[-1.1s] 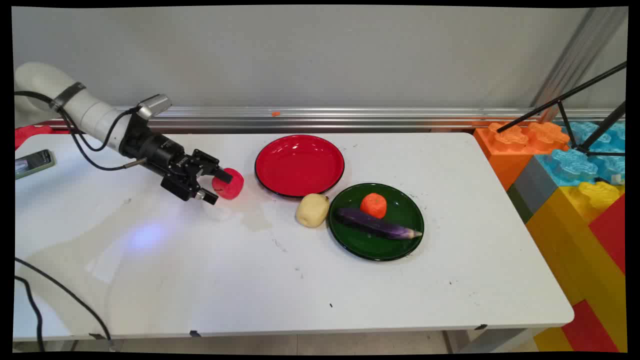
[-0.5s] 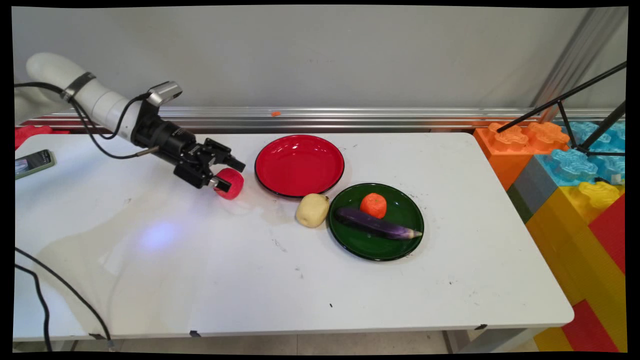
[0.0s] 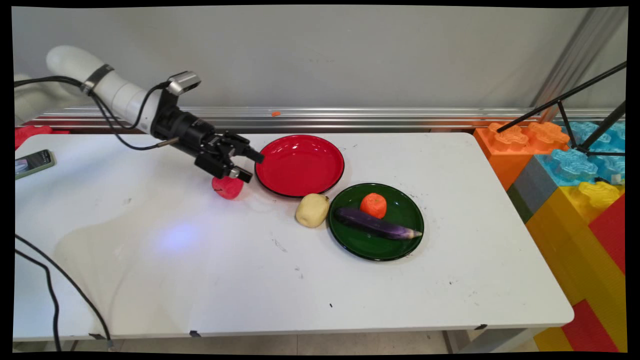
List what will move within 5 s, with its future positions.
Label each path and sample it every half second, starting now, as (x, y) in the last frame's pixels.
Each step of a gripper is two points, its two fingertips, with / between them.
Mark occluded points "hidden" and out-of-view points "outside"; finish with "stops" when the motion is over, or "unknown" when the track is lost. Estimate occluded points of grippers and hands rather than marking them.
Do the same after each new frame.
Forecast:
robot gripper: (249, 179)/(261, 160) (279, 178)/(288, 160) (310, 184)/(314, 166) (332, 192)/(334, 174) (349, 199)/(349, 180) (361, 202)/(361, 183) (370, 205)/(368, 185) (375, 208)/(373, 188) (377, 211)/(376, 190) stops

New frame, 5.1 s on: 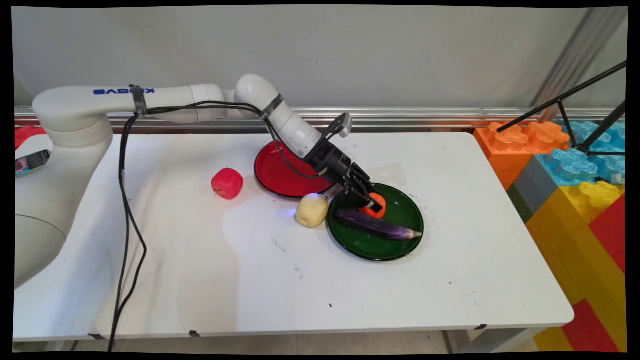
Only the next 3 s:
orange fruit: (373, 206) (379, 193) (371, 183) (341, 186) (303, 195) (279, 213) (269, 226)
robot gripper: (379, 210)/(377, 194) (386, 194)/(386, 180) (378, 184)/(379, 169) (347, 186)/(350, 172) (307, 197)/(313, 181) (281, 216)/(289, 200) (270, 230)/(280, 212)

